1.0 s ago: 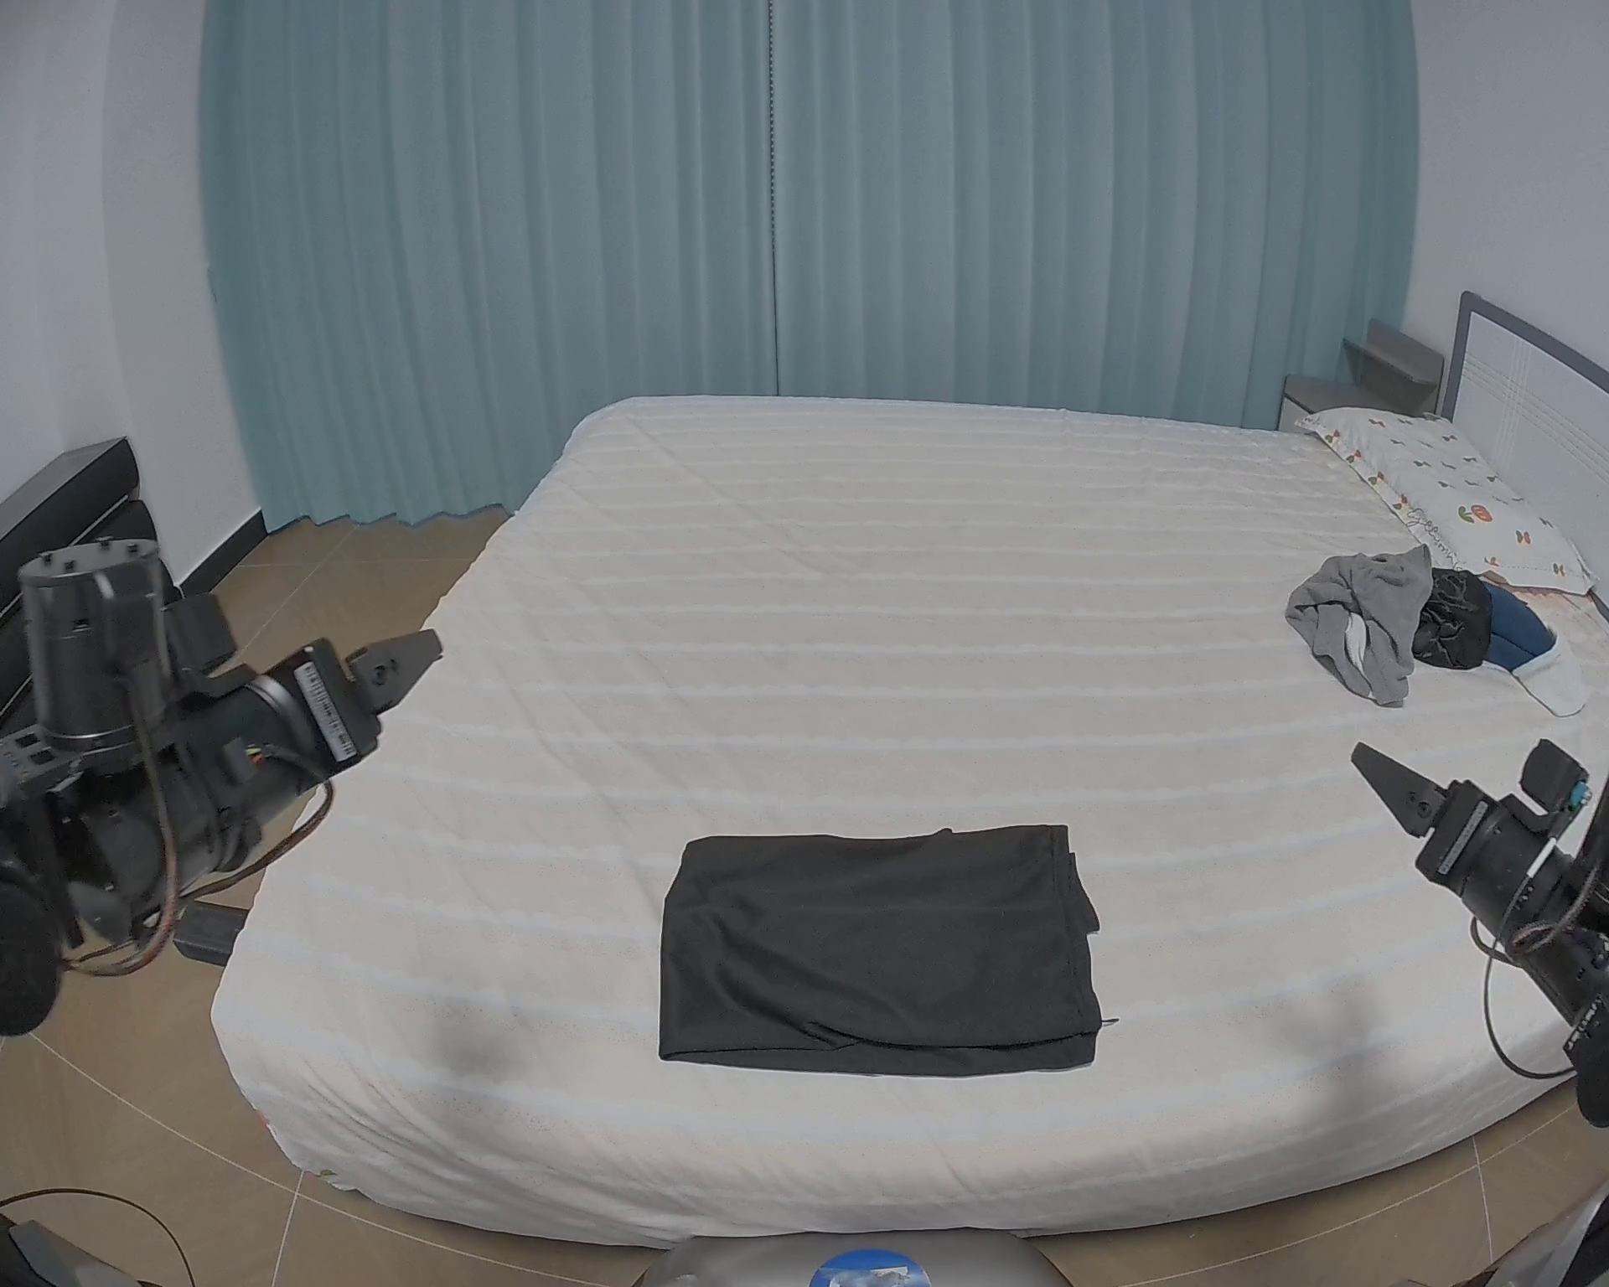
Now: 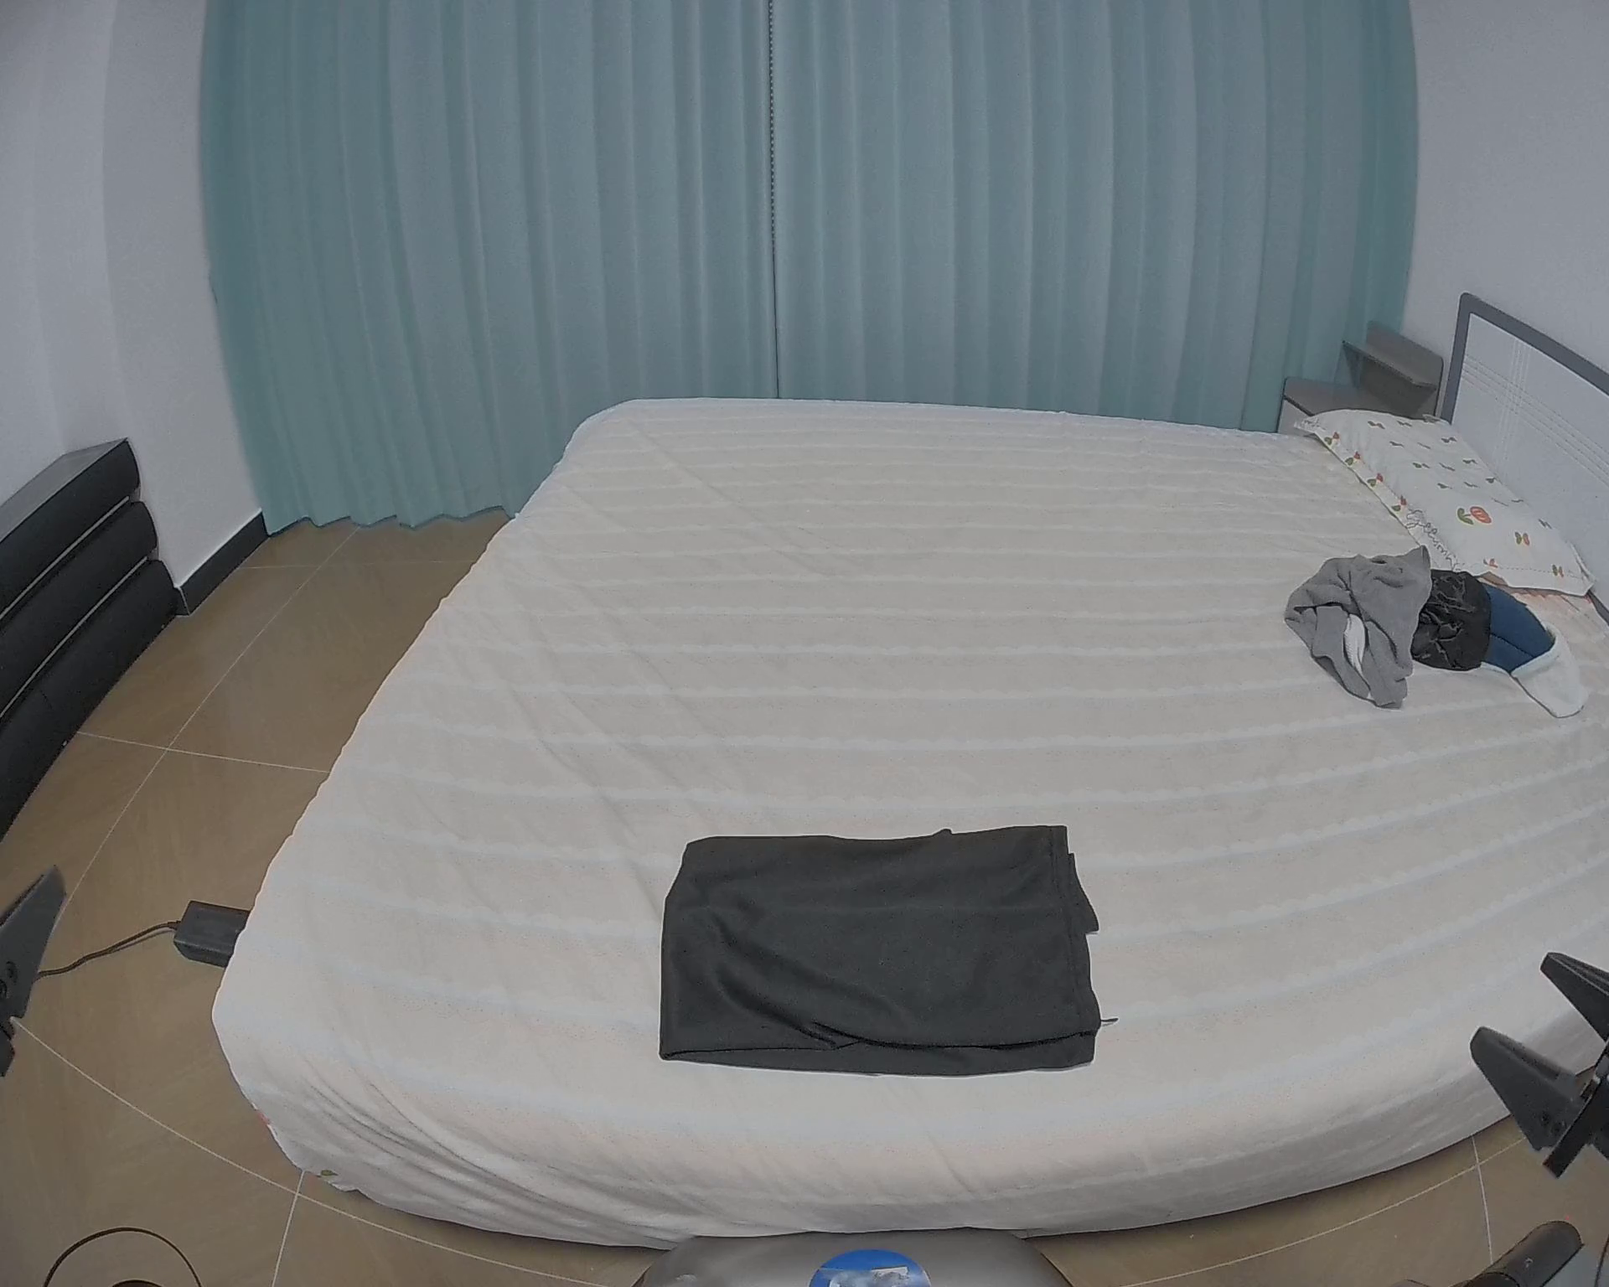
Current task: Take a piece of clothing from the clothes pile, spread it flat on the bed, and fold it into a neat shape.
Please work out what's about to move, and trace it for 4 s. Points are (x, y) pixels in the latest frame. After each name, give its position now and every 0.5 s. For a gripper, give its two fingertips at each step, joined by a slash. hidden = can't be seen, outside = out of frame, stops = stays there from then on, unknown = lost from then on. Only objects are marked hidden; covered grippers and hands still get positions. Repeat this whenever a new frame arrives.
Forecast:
robot's left gripper: outside/(57, 877) outside outside outside/(87, 1051) (33, 1038)/(143, 1093) (90, 1067)/(205, 1148) stops
robot's right gripper: (1488, 1016)/(1552, 951) (1509, 1145)/(1579, 1041) (1568, 1072)/outside (1527, 1134)/outside (1538, 1066)/outside (1519, 1075)/(1604, 1006) (1504, 1089)/(1591, 1030) stops

